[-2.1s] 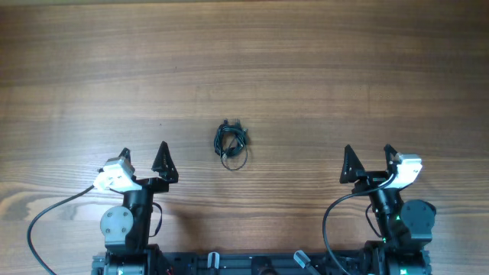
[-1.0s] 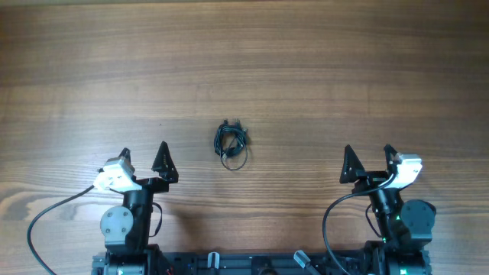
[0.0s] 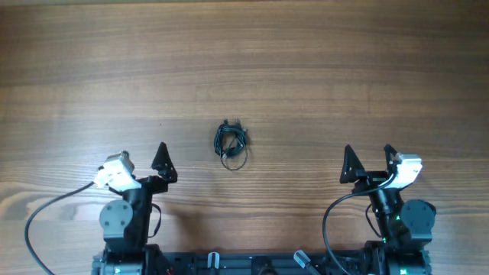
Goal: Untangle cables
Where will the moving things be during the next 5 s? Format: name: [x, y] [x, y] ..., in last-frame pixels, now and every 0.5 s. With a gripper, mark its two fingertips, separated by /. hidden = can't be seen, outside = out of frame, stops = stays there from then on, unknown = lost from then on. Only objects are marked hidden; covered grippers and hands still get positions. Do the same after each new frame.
tangled black cable bundle: [231, 143] [231, 143] [231, 143] [231, 143] [231, 143] [231, 143] [231, 143] [231, 143] [235, 141] [230, 149] [228, 153]
robot's left gripper: [127, 152]/[162, 144] [120, 142]/[157, 129] [151, 137]/[184, 131] [164, 141]/[194, 132] [169, 138]/[204, 127] [192, 130]/[223, 122] [206, 146]/[225, 142] [215, 142]/[233, 138] [227, 141]/[227, 141] [221, 157]/[221, 156] [214, 169]/[240, 145]

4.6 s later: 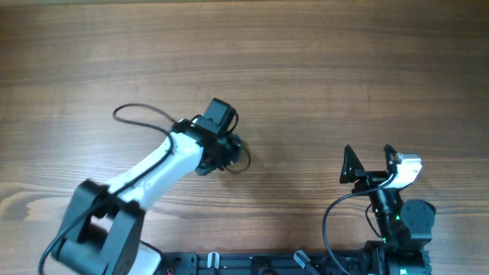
tangled black cable bundle: [227, 154] [229, 153] [229, 153] [226, 155] [228, 154] [232, 156] [235, 157] stops
robot's left gripper: [219, 159]/[219, 158] [213, 164]/[239, 149] [206, 156]/[219, 151] [212, 161]/[213, 160] [214, 156]/[214, 155] [218, 168]/[230, 156] [212, 174]/[238, 148] [185, 147]/[219, 133] [186, 148]/[219, 134] [190, 168]/[219, 146] [209, 167]/[228, 152]
robot's right gripper: [347, 147]/[385, 146] [347, 147]/[385, 146] [347, 147]/[385, 146] [347, 147]/[385, 146] [347, 147]/[385, 146] [347, 147]/[384, 146] [347, 147]/[384, 146] [347, 147]/[385, 146] [347, 147]/[385, 146] [348, 146]/[385, 145] [334, 150]/[348, 147]

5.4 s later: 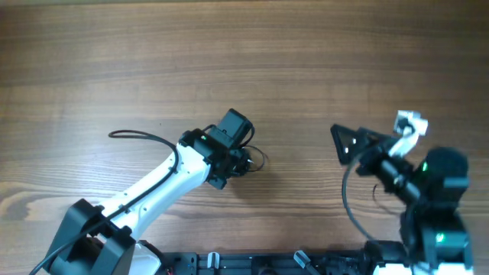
tangled black cable bundle: [237, 158] [236, 159] [231, 143] [246, 156] [246, 151] [246, 143] [244, 137] [239, 138] [226, 132] [232, 137] [231, 146]
robot's left gripper: [222, 175]/[233, 158] [228, 167]/[228, 166] [219, 142]/[220, 142] [234, 151]/[235, 152] [237, 147]/[237, 147] [199, 157]/[228, 143] [231, 151]/[242, 140] [237, 144]/[238, 143] [214, 134]/[215, 134] [228, 141]/[233, 138] [209, 140]/[222, 141]
robot's right gripper: [333, 125]/[358, 127] [318, 105]/[338, 109] [305, 126]/[314, 121] [262, 150]/[265, 141] [249, 148]/[251, 146] [247, 134]/[249, 134] [248, 130]/[249, 130] [243, 133]/[249, 131] [240, 141]/[254, 142] [239, 135]/[240, 135] [239, 147]/[240, 146]

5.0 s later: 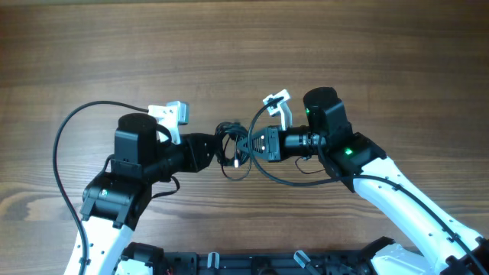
tangled black cable bundle: [232, 147] [217, 141] [211, 139] [215, 141] [214, 140] [232, 149] [241, 152] [234, 143] [234, 138] [241, 136] [247, 135]
robot's left gripper: [207, 139]/[220, 140] [221, 145]/[221, 145] [202, 139]/[202, 139] [200, 134]/[200, 133] [219, 144]/[219, 144] [238, 147]/[238, 148] [203, 145]/[233, 138] [230, 152]/[232, 150] [204, 147]/[204, 147] [223, 140]/[224, 140] [242, 143]/[242, 143]
robot's right gripper: [239, 146]/[241, 145] [233, 155]/[241, 149] [228, 147]/[236, 148] [269, 152]/[275, 154] [245, 139]/[261, 130] [249, 151]/[253, 145] [249, 139]/[250, 139] [247, 134]/[248, 134] [247, 139]/[249, 138] [233, 144]/[233, 144] [242, 133]/[242, 134]

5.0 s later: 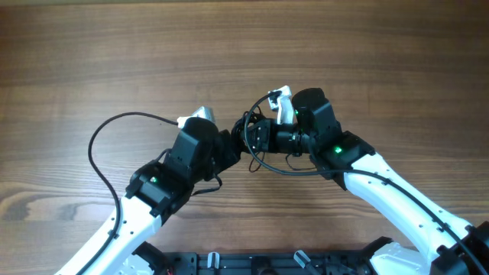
tangled black cable bundle: [248, 135] [237, 139] [249, 156] [239, 151] [244, 152] [244, 148] [244, 158] [239, 155] [241, 147] [246, 152] [248, 156]
robot's left gripper: [241, 143]/[241, 143] [227, 146]/[228, 146] [234, 155]/[235, 155] [224, 151]/[224, 152] [228, 152]/[229, 152] [231, 158]/[232, 158] [229, 177]/[229, 177] [217, 160]/[217, 161] [226, 153]/[226, 153] [234, 159]/[234, 159] [242, 171]/[242, 171]
robot's right gripper: [242, 134]/[242, 134] [256, 131]/[272, 126] [255, 138]/[271, 128] [252, 135]/[271, 123] [248, 139]/[267, 127] [248, 126]/[271, 119] [274, 104]/[306, 107] [270, 128]/[299, 124] [255, 134]/[280, 124] [250, 126]/[274, 118] [272, 106]/[301, 113]

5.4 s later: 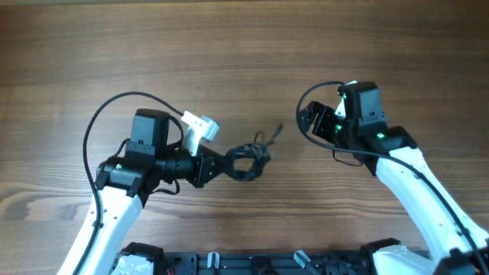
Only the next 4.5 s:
tangled black cable bundle: [249, 160] [233, 153] [227, 157] [224, 157] [227, 150] [227, 144] [224, 138] [228, 138] [232, 138] [234, 138]
robot's left gripper: [230, 163]/[230, 163] [210, 161]/[211, 161] [209, 167]/[209, 167] [211, 166]/[212, 166] [214, 156]/[215, 156] [214, 160]/[214, 160] [215, 151]/[215, 150] [229, 144]/[229, 144] [225, 146]/[226, 146] [221, 143]/[221, 143]
robot's right gripper: [300, 115]/[330, 128] [262, 133]/[283, 138] [219, 128]/[232, 136] [228, 139]/[228, 139] [240, 138]/[240, 138] [233, 125]/[233, 125] [231, 138]/[231, 138] [229, 137]/[230, 137] [236, 135]/[267, 132] [248, 146]/[272, 159]

